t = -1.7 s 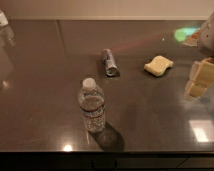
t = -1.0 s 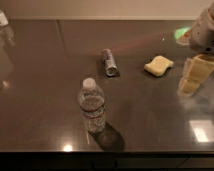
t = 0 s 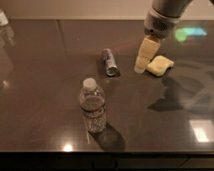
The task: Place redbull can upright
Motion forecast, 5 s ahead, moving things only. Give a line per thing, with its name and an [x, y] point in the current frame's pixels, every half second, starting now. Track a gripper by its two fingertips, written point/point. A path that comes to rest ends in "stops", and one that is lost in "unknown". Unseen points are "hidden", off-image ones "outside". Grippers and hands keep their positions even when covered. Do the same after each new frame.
robot gripper: [138, 71]/[149, 35] [123, 65]/[146, 36] [111, 62]/[142, 39] [102, 60]/[137, 43] [94, 59]/[130, 44] [92, 59]/[127, 46] [91, 62]/[127, 49] [93, 65]/[127, 53] [97, 67]/[126, 56] [103, 65]/[118, 59] [105, 63]/[118, 57]

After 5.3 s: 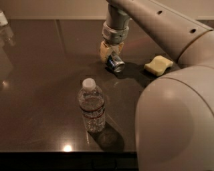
silver and blue Red Bull can: [113, 59] [111, 54] [109, 49] [108, 46] [107, 46] [109, 48] [111, 49] [111, 53] [111, 56] [111, 59] [111, 60]
robot gripper: [104, 62]/[117, 55] [102, 57]/[113, 50] [101, 53]/[109, 44] [99, 49]/[106, 40] [99, 48]/[104, 39] [101, 50]/[108, 40] [104, 51]/[111, 41] [104, 55]/[112, 45] [104, 59]/[112, 49] [104, 61]/[112, 51] [104, 62]/[112, 52]

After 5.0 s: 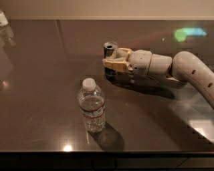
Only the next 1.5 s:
robot gripper: [104, 62]/[112, 52] [105, 63]/[113, 52] [106, 70]/[118, 48] [108, 77]/[123, 44]

